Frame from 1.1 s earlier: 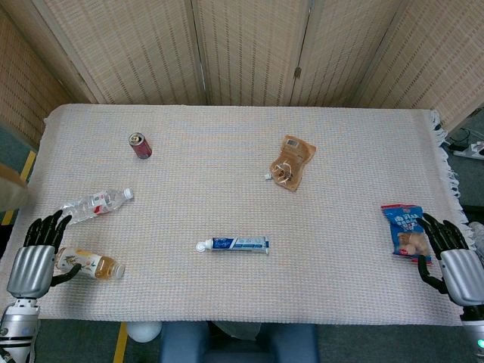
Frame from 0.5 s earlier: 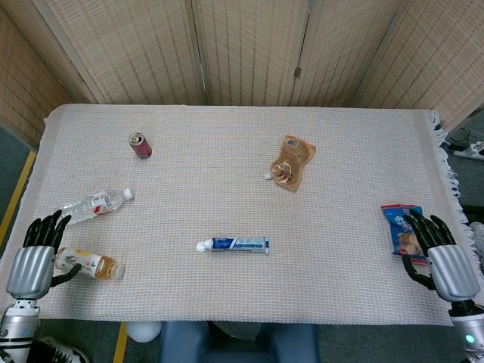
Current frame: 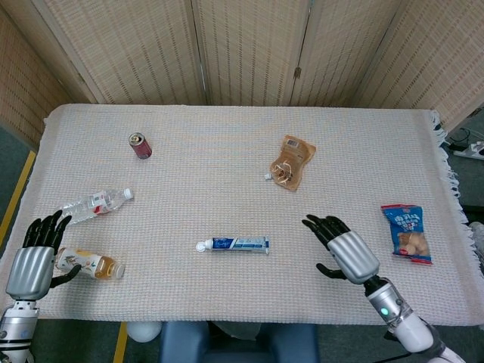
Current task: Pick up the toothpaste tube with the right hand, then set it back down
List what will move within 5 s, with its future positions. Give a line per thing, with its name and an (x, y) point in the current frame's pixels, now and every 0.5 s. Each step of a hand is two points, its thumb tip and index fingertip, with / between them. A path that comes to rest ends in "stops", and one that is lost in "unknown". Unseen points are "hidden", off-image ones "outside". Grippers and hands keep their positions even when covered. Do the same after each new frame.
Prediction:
blue and white toothpaste tube: (234, 244) (234, 244) (234, 244) (233, 245) (231, 244) (227, 241) (223, 242) (217, 252) (217, 257) (218, 260) (214, 263)
left robot hand: (80, 265)/(71, 216) (77, 267)/(68, 217) (75, 268)/(65, 219) (73, 268)/(64, 219) (84, 264)/(76, 215) (111, 254)/(107, 203) (147, 254)/(151, 205) (178, 258)/(188, 210) (188, 260)/(202, 214) stops
right robot hand: (318, 265)/(302, 221) (262, 257)/(247, 224) (242, 254)/(229, 229) (235, 252)/(226, 234) (233, 250)/(227, 235) (231, 248)/(228, 233) (227, 250)/(227, 235) (223, 260)/(221, 242) (221, 265)/(219, 248) (222, 268)/(220, 251) (217, 270)/(215, 254)

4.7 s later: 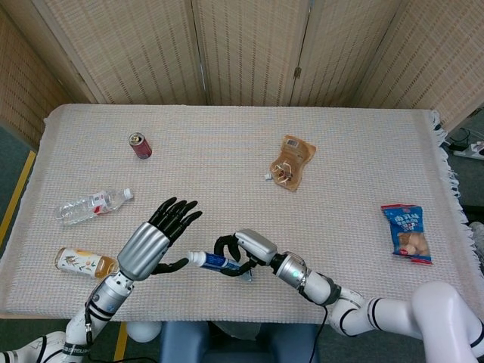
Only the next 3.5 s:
blue and white toothpaste tube: (218, 263) (210, 262) (201, 263) (194, 263) (192, 264) (198, 263) (224, 252) (225, 250)
left robot hand: (188, 260)/(202, 213) (183, 262)/(198, 209) (186, 261)/(201, 206) (195, 268)/(210, 213) (201, 273)/(215, 219) (196, 271)/(209, 217) (166, 250)/(174, 198) (157, 246)/(160, 195)
right robot hand: (221, 271)/(219, 254) (213, 270)/(212, 253) (204, 271)/(203, 254) (199, 272)/(195, 254) (197, 273)/(191, 254) (200, 271)/(197, 254) (224, 259)/(220, 243) (231, 249)/(214, 216)

